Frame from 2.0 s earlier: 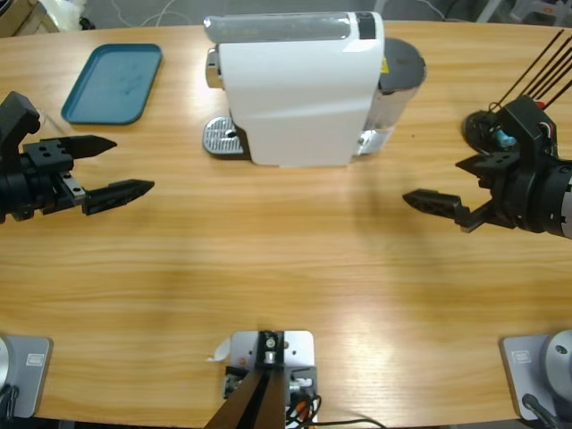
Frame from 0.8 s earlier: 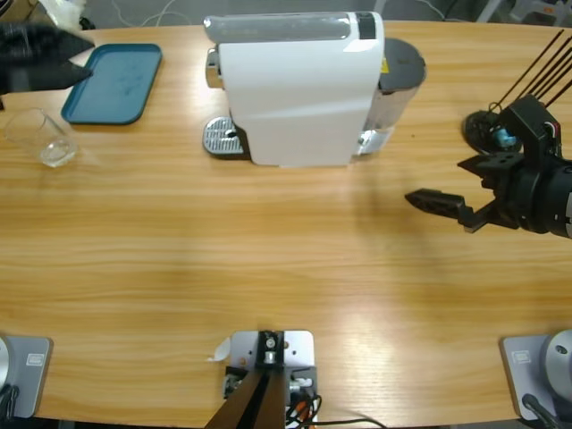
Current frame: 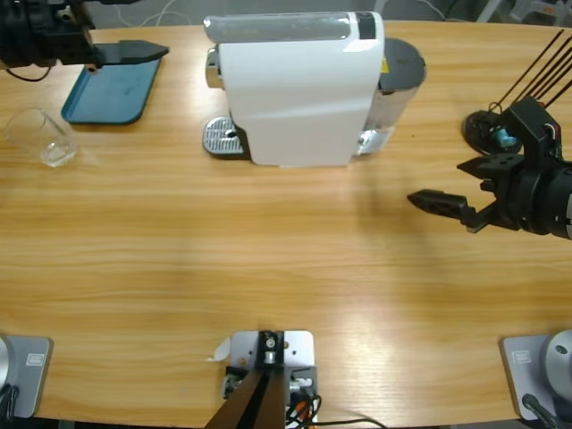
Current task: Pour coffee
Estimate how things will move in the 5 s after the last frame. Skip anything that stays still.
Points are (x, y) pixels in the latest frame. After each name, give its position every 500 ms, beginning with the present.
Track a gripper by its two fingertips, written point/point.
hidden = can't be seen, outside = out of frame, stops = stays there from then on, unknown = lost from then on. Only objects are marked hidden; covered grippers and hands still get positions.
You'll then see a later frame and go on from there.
silver coffee machine lever: (277, 28) (277, 28) (277, 28) (304, 20) (330, 13) (346, 9) stops
robot's left gripper: (141, 43)/outside (178, 38)/outside (187, 6)/(187, 6) (193, 11)/(193, 11) outside outside outside outside stops
robot's right gripper: (429, 199)/(476, 170) (430, 200)/(476, 170) (430, 200)/(476, 171) (430, 200)/(476, 171) (430, 200)/(476, 171) (434, 200)/(480, 171) outside (537, 109)/outside (526, 114)/outside (533, 115)/(565, 120) (535, 121)/(549, 123)

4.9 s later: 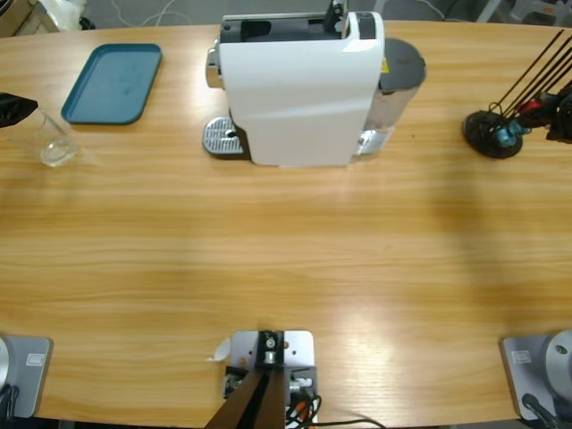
red coffee capsule: (532, 110) (531, 110) (531, 110) (532, 110) (533, 110) (532, 110) (532, 109) (533, 109) hidden hidden (404, 14)
robot's left gripper: outside outside outside outside outside/(1, 107) outside/(2, 107) outside/(4, 109) outside/(3, 108) outside/(3, 104) outside/(13, 111) outside/(22, 120)
robot's right gripper: (536, 120)/(550, 122) (539, 122)/(543, 123) (536, 122)/(544, 123) (513, 119)/(568, 127) (518, 119)/(565, 126) (533, 118)/(553, 121) (543, 116)/(549, 117) (559, 107)/(565, 108) outside outside outside

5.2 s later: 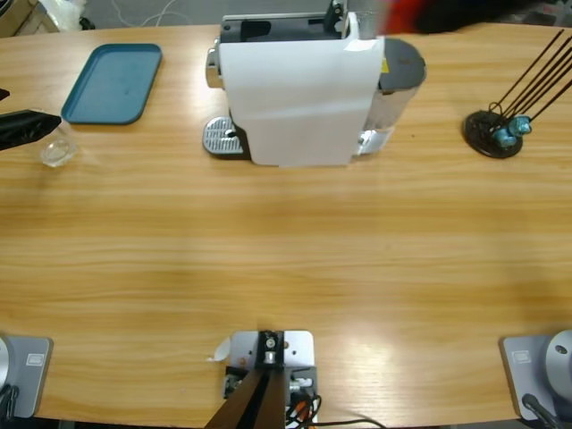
red coffee capsule: (404, 14) hidden hidden hidden (241, 11) (250, 5) (251, 7) (249, 13) (247, 22) hidden hidden
robot's left gripper: outside/(23, 121) outside/(23, 121) outside/(23, 121) outside/(24, 122) outside/(24, 122) outside/(27, 122) outside/(27, 122) outside/(27, 121) outside/(27, 121) outside/(27, 121) outside/(37, 124)
robot's right gripper: outside (233, 11)/(233, 11) outside outside outside outside outside outside (258, 45)/outside (255, 57)/outside (244, 31)/outside

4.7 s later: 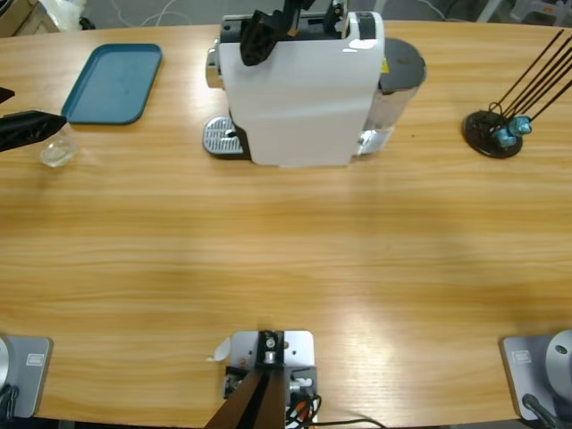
silver coffee machine lever: (346, 9) (346, 9) (346, 9) (346, 9) (345, 9) (345, 9) (342, 9) (325, 8) hidden hidden hidden
robot's left gripper: outside/(29, 122) outside/(37, 124) outside/(38, 125) outside/(38, 125) outside/(38, 125) outside/(39, 126) outside/(39, 126) outside/(43, 128) outside/(43, 128) outside/(46, 130) outside/(48, 132)
robot's right gripper: (256, 52)/outside outside outside outside outside outside outside outside outside outside (233, 25)/(233, 25)

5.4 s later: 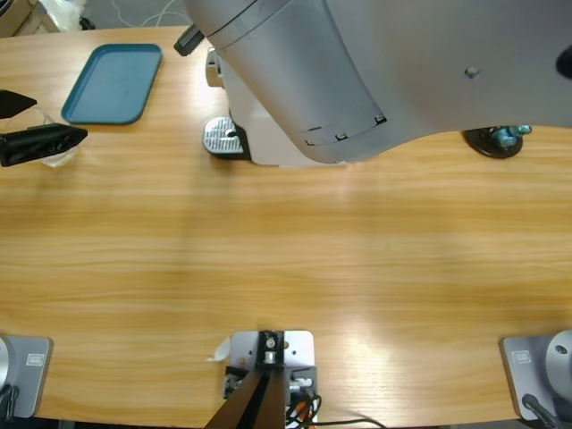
robot's left gripper: (2, 99)/(52, 135) (3, 100)/(54, 135) (4, 102)/(55, 137) (5, 105)/(55, 141) (6, 109)/(55, 145) (8, 112)/(58, 149) (9, 112)/(58, 150) (8, 111)/(58, 150) outside/(40, 136) outside/(14, 99) outside
robot's right gripper: (242, 14)/(242, 14) (234, 23)/(234, 23) (232, 30)/(232, 30) (226, 34)/(226, 34) (223, 45)/(223, 45) (221, 42)/(223, 40) (240, 55)/(265, 36) outside (532, 78)/(563, 59) (513, 125)/outside (505, 134)/outside

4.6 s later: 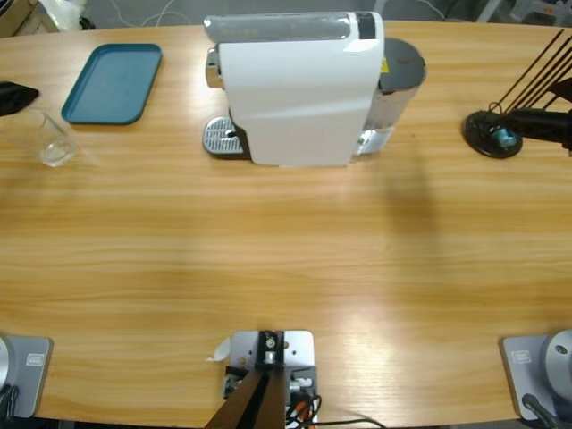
clear glass cup: (41, 138) (41, 138) (41, 138) (41, 138) (42, 138) (58, 137) (108, 118) (158, 111) (190, 116) (208, 120) (210, 119)
robot's left gripper: outside/(1, 93) outside outside/(15, 109) outside/(38, 117) (14, 127)/(32, 124) (32, 126)/(38, 125) (98, 107)/(103, 109) (149, 82)/(154, 85) (186, 91)/(190, 95) (203, 104)/(207, 109) (194, 89)/(223, 122)
robot's right gripper: (510, 128)/outside (505, 134)/outside (502, 129)/outside (503, 126)/outside (512, 125)/outside (512, 124)/outside (512, 123)/outside (517, 120)/outside stops

